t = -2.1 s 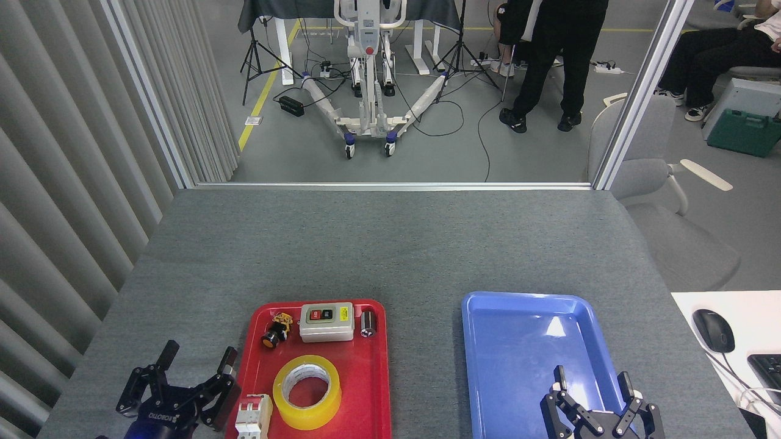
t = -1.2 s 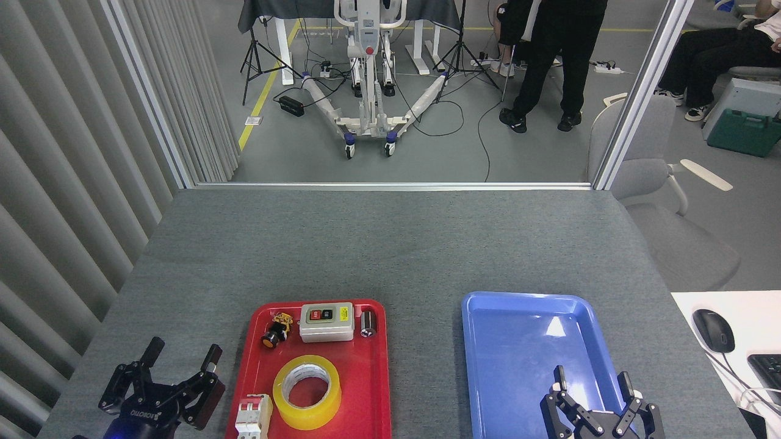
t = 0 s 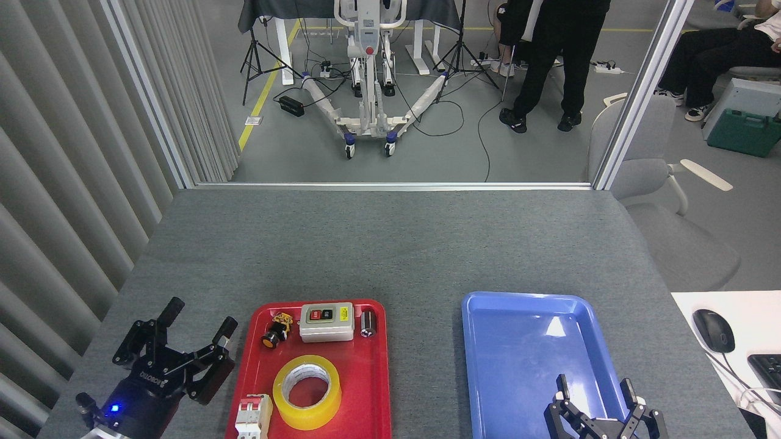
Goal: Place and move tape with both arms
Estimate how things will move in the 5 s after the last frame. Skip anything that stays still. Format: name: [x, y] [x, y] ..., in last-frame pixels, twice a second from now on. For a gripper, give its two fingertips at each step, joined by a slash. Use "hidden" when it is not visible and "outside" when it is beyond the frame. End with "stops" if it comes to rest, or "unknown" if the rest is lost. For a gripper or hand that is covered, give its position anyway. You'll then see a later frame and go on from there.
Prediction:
yellow tape roll: [306, 391] [306, 391] [306, 391] [306, 391] [306, 391] [307, 392] [309, 394] [316, 400] [321, 401] [374, 368] [483, 376]
robot's left gripper: [186, 297]/[234, 315] [245, 328]/[288, 347] [258, 334]/[302, 352] [270, 343]/[310, 363] [285, 351]/[325, 370] [289, 356]/[328, 376] [285, 369]/[314, 383] [291, 370]/[321, 384] [304, 378]/[304, 378] [325, 359]/[325, 359] [484, 350]/[484, 350]

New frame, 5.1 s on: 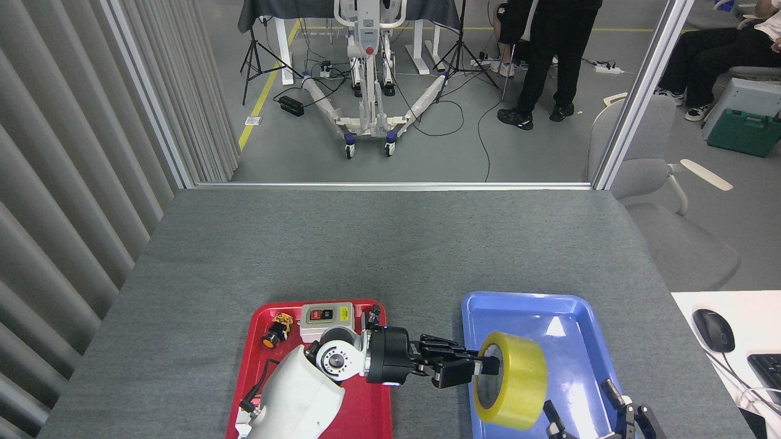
yellow tape roll: [511, 380] [514, 389] [515, 403] [519, 406] [540, 401] [561, 387] [578, 370] [565, 366] [574, 376] [578, 381] [571, 383]
robot's left gripper: [494, 359]/[494, 359] [498, 368]/[498, 368] [500, 385]/[500, 385] [482, 381]/[500, 402] [433, 352]/[452, 362] [309, 345]/[344, 364] [276, 360]/[319, 380] [259, 371]/[302, 378] [267, 368]/[310, 376] [249, 343]/[295, 355] [231, 339]/[285, 353]
robot's right gripper: [600, 379]/[546, 400] [600, 400]/outside [515, 410]/outside [500, 422]/[494, 430] [518, 417]/[518, 417] [554, 344]/[554, 344] [553, 371]/[553, 371] [541, 366]/[541, 366] [551, 375]/[551, 375] [584, 378]/[533, 382] [585, 352]/[534, 353]

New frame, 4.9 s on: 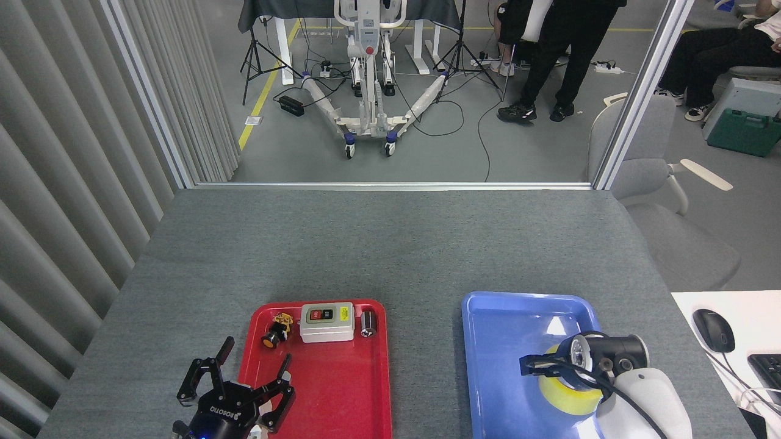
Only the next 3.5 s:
robot's left gripper: [234, 336]/[287, 352] [237, 343]/[290, 355] [230, 336]/[285, 349] [225, 345]/[280, 354] [226, 348]/[279, 355] [220, 354]/[271, 362] [243, 344]/[284, 361] [255, 349]/[296, 370]
robot's right gripper: [582, 367]/[531, 368] [606, 309]/[552, 309] [607, 344]/[553, 338] [610, 336]/[555, 333] stops

